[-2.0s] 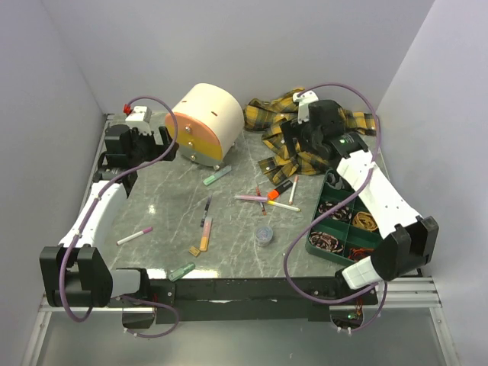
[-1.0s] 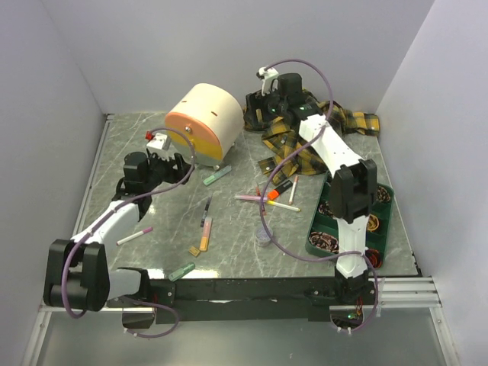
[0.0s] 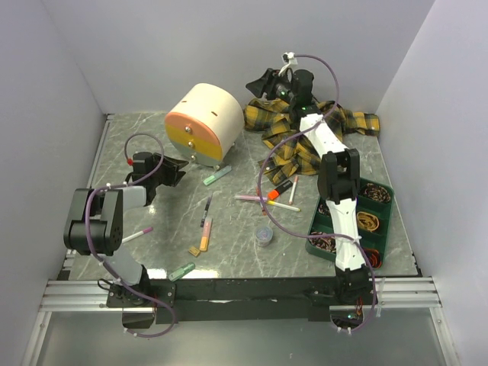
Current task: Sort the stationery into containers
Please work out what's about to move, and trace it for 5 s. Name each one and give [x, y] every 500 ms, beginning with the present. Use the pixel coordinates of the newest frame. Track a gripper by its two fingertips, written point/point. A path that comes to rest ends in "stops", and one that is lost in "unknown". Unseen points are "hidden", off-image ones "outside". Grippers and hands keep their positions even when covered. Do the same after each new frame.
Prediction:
grey-green drawer: [200, 153] [200, 153] [200, 153] [200, 153] [200, 153] [200, 153] [196, 158] [190, 165] [186, 169] stops
yellow drawer: [195, 141] [195, 141] [195, 141] [195, 141] [195, 141] [195, 141] [195, 144] [193, 148] stops
robot's left gripper: [184, 171]/[187, 162] [187, 165]/[189, 157] [190, 165]/[192, 158] [196, 162]/[197, 156] [196, 162]/[197, 156] [195, 160]/[196, 156] [192, 166]/[193, 162] [183, 179]/[185, 176] [176, 188]/[179, 180] [165, 191]/[172, 173] [147, 178]/[164, 167]
robot's right gripper: [246, 85]/[256, 85] [245, 87]/[254, 87] [245, 90]/[254, 90] [246, 93]/[255, 93] [247, 93]/[255, 93] [246, 95]/[255, 95] [246, 101]/[254, 101] [244, 101]/[252, 101] [242, 102]/[250, 101] [249, 112]/[259, 110] [267, 163]/[275, 149]

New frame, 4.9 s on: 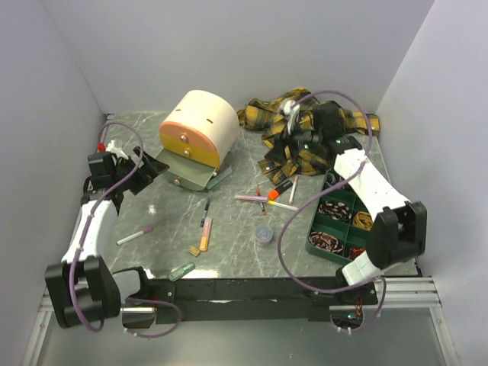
robot's left gripper: [152, 179]/[167, 166] [128, 182]/[153, 189] [153, 209]/[163, 232] [187, 228]/[182, 247] [200, 240]/[193, 252] [201, 246]/[195, 256] [197, 250]/[194, 255] [202, 220]/[202, 221] [198, 181]/[198, 181] [197, 174]/[197, 175] [193, 170]/[197, 179]
robot's right gripper: [265, 155]/[274, 143] [273, 183]/[278, 168] [267, 186]/[271, 171] [268, 186]/[271, 170] [270, 188]/[274, 172] [272, 187]/[275, 171] [272, 186]/[276, 171] [272, 186]/[276, 171] [271, 182]/[276, 167] stops

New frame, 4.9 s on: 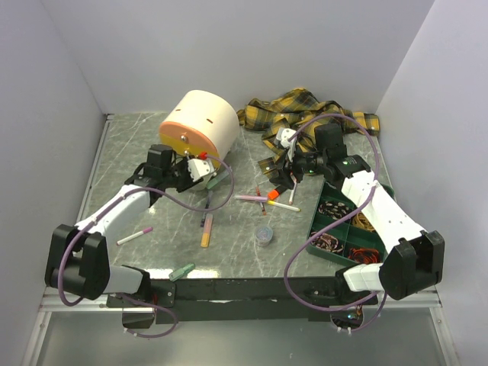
robot's left gripper: [194, 171]/[197, 180] [188, 171]/[194, 186] [183, 230]/[184, 244] [155, 205]/[172, 219] [107, 188]/[138, 189] [84, 169]/[117, 161] [85, 167]/[118, 160] [91, 170]/[123, 163] [93, 171]/[123, 161] [124, 178]/[152, 175] [133, 182]/[155, 172]
robot's right gripper: [270, 179]/[275, 164] [270, 181]/[275, 165] [270, 186]/[275, 171] [253, 217]/[251, 204] [200, 255]/[194, 243] [186, 269]/[181, 256] [184, 272]/[179, 260] [181, 273]/[178, 267] [186, 221]/[186, 216] [189, 173]/[190, 167] [195, 176]/[196, 171]

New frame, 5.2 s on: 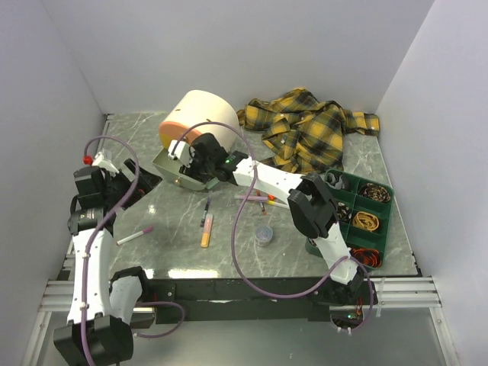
grey-green drawer: [185, 169] [185, 169] [185, 169] [185, 169] [185, 169] [185, 168] [187, 167] [189, 165] [191, 163] [193, 160] [195, 159]
short translucent green tube: hidden [191, 170] [191, 170] [191, 170] [191, 170] [192, 170] [193, 168] [195, 166] [196, 163] [197, 161] hidden
robot's left gripper: [142, 191]/[160, 178] [160, 184]/[160, 184] [160, 182]/[160, 182] [163, 185]/[163, 185] [169, 180]/[169, 180] [174, 176]/[174, 176] [178, 174]/[178, 174] [178, 170]/[178, 170] [181, 167]/[181, 167] [184, 161]/[184, 161] [184, 164]/[184, 157]
robot's right gripper: [193, 176]/[197, 166] [195, 148]/[195, 148] [203, 109]/[203, 109] [202, 104]/[202, 104] [200, 111]/[200, 111] stops

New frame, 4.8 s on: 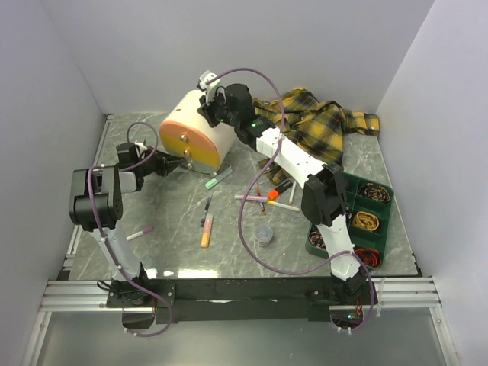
yellow drawer: [191, 150] [191, 150] [191, 150] [191, 150] [191, 150] [189, 153] [185, 157] [183, 161] stops
robot's left gripper: [185, 159]/[185, 159] [181, 160]/[182, 152] [184, 158]/[184, 152] [185, 155]/[185, 150] [186, 154]/[186, 151] [183, 158]/[183, 156] [178, 168]/[178, 166] [175, 177]/[175, 175] [170, 187]/[172, 177] [161, 188]/[168, 180] [161, 187]/[169, 186]
robot's right gripper: [197, 112]/[197, 112] [197, 111]/[197, 111] [197, 111]/[197, 111] [196, 112]/[196, 112] [196, 112]/[196, 112] [197, 111]/[197, 111] [196, 111]/[196, 111] [194, 112]/[194, 112] [193, 112]/[193, 112] [205, 129]/[211, 122] [263, 210]/[260, 192]

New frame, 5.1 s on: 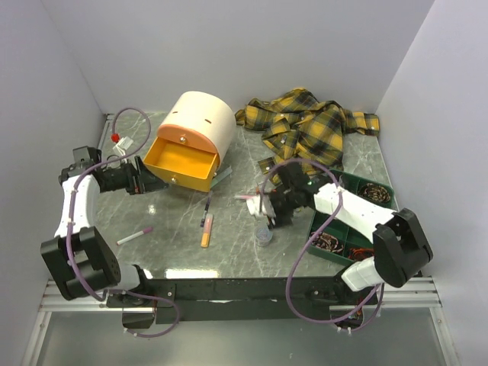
clear jar of paper clips: [264, 236] [264, 236] [257, 226] [231, 188] [200, 161] [194, 159] hidden hidden [191, 167] stops
robot's left gripper: [160, 185]/[169, 184] [157, 177]/[168, 178] [156, 177]/[168, 178] [148, 168]/[164, 168] [129, 157]/[145, 147] [135, 168]/[148, 155] [137, 172]/[150, 158] [141, 175]/[152, 161] [145, 179]/[155, 166] [163, 181]/[163, 181] [167, 181]/[167, 181]
robot's right gripper: [271, 226]/[265, 208] [274, 243]/[258, 224] [263, 239]/[253, 226] [234, 189]/[227, 171] [199, 170]/[197, 151] [193, 164]/[193, 146] [187, 171]/[187, 154] [188, 173]/[189, 153] [186, 163]/[188, 145] [185, 117]/[185, 117] [189, 116]/[189, 116]

